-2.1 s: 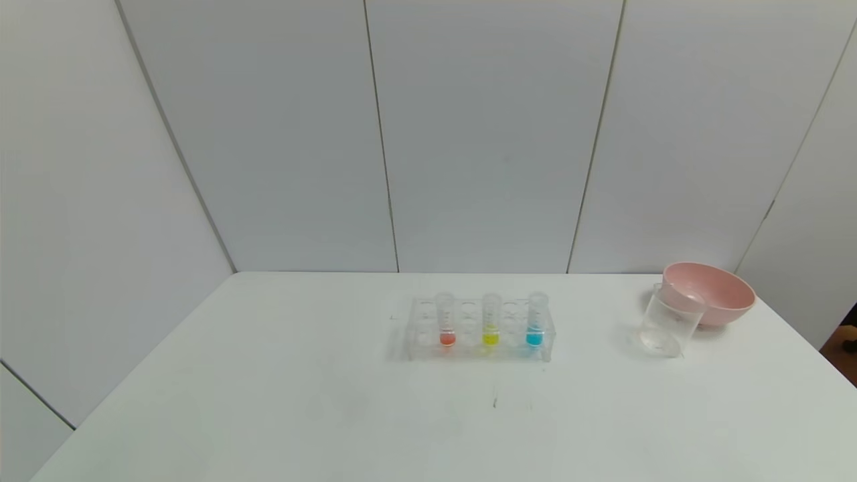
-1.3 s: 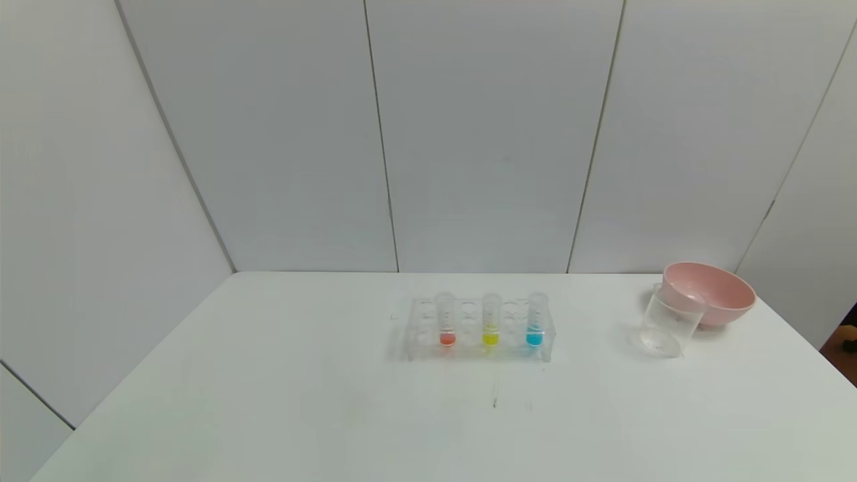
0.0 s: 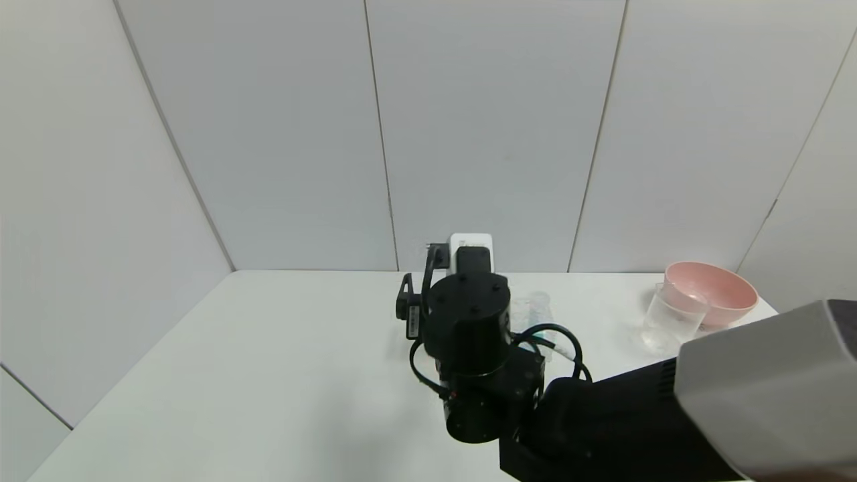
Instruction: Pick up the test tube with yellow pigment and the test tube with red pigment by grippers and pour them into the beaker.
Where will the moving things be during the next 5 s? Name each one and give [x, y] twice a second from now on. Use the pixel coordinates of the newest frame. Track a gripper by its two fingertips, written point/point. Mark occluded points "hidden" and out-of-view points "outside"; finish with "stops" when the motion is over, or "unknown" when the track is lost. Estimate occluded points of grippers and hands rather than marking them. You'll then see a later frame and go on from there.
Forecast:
test tube with red pigment: hidden hidden hidden hidden hidden hidden hidden hidden hidden [687, 210] [747, 222]
robot's right gripper: [414, 276]/[484, 277] [411, 306]/[473, 308] [414, 310]/[471, 311] [415, 306]/[469, 306] [433, 309]/[457, 309] [433, 309]/[456, 309] [439, 291]/[457, 290] [442, 269]/[460, 269] [471, 215]/[490, 215] [592, 185]/[611, 183] [726, 211]/[743, 207]

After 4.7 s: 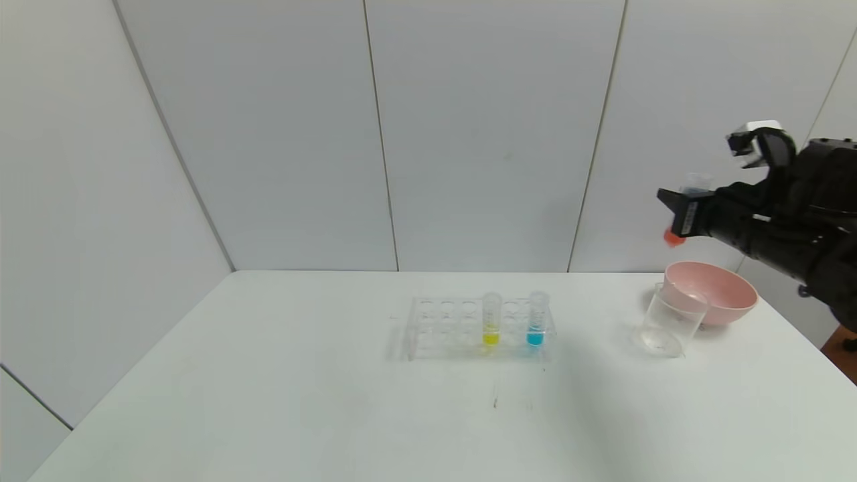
test tube with red pigment: [687, 210] [791, 232] [771, 235] [752, 239] [745, 242] [739, 245] [738, 245] [740, 243] [737, 240] [731, 236] [728, 208]
robot's right gripper: [660, 195]/[679, 193] [754, 224]/[771, 215] [742, 243]/[756, 228] [718, 246]/[728, 229] [715, 250]/[722, 233] [715, 245]/[721, 228] [720, 243]/[725, 226] [721, 241]/[726, 225] [722, 238]/[727, 221] [714, 238]/[719, 222] [709, 208]/[721, 191]

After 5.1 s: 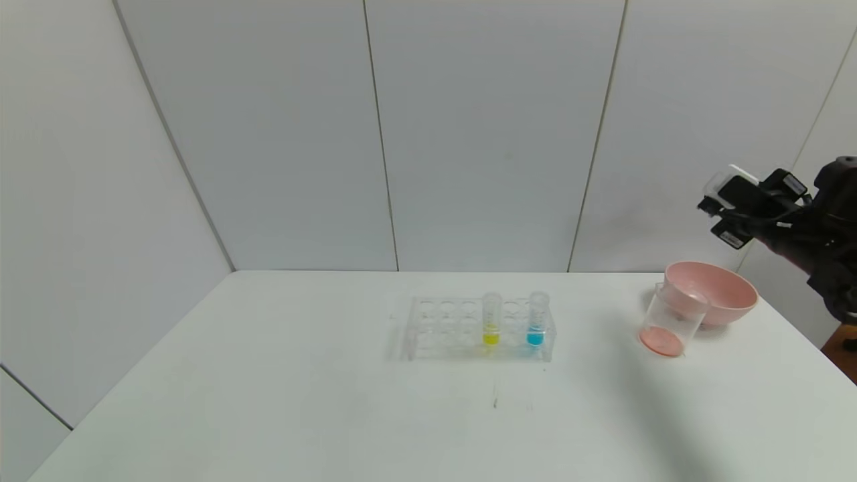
test tube with red pigment: [727, 195] [742, 214] [747, 253] [702, 287] stops
robot's right gripper: [710, 199]/[725, 183] [720, 204]/[740, 202] [726, 241]/[744, 243] [708, 246]/[748, 249] [707, 188]/[759, 196] [620, 183]/[685, 200] [526, 298]/[602, 298] [465, 351]/[535, 342] [450, 325]/[511, 321] [455, 324]/[512, 321] [465, 321]/[506, 320]

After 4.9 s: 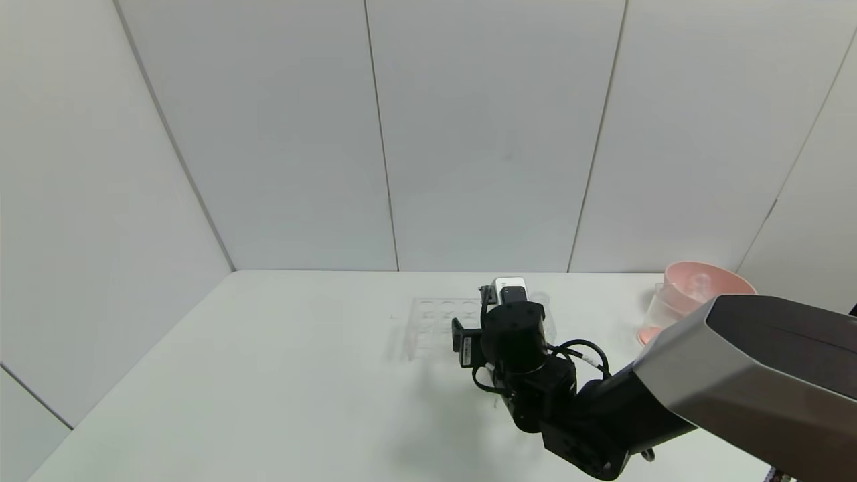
test tube with yellow pigment: hidden hidden hidden [490, 309] [500, 289] [549, 247] [668, 222] [751, 210] [738, 234] [736, 247] [732, 256]
robot's right gripper: [458, 321]/[510, 319] [474, 321]/[497, 320] [473, 320]/[496, 319] [479, 305]/[495, 304] [486, 280]/[504, 280] [537, 234]/[555, 234] [655, 216]/[673, 215] [740, 210]/[760, 203] [722, 239]/[738, 228] [720, 254]/[732, 239] [720, 263]/[730, 248]

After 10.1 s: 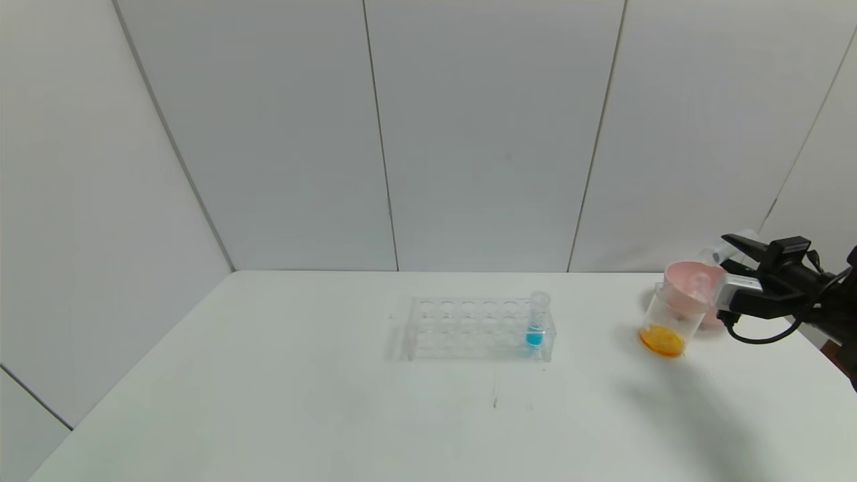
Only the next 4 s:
test tube with yellow pigment: [728, 249] [733, 229] [727, 251] [708, 264] [692, 283] stops
robot's right gripper: [717, 256]/[723, 241] [730, 229]/[742, 215] [718, 248]/[735, 246] [706, 247]/[727, 248] [701, 242]/[743, 245] [766, 152]/[832, 156] outside outside outside

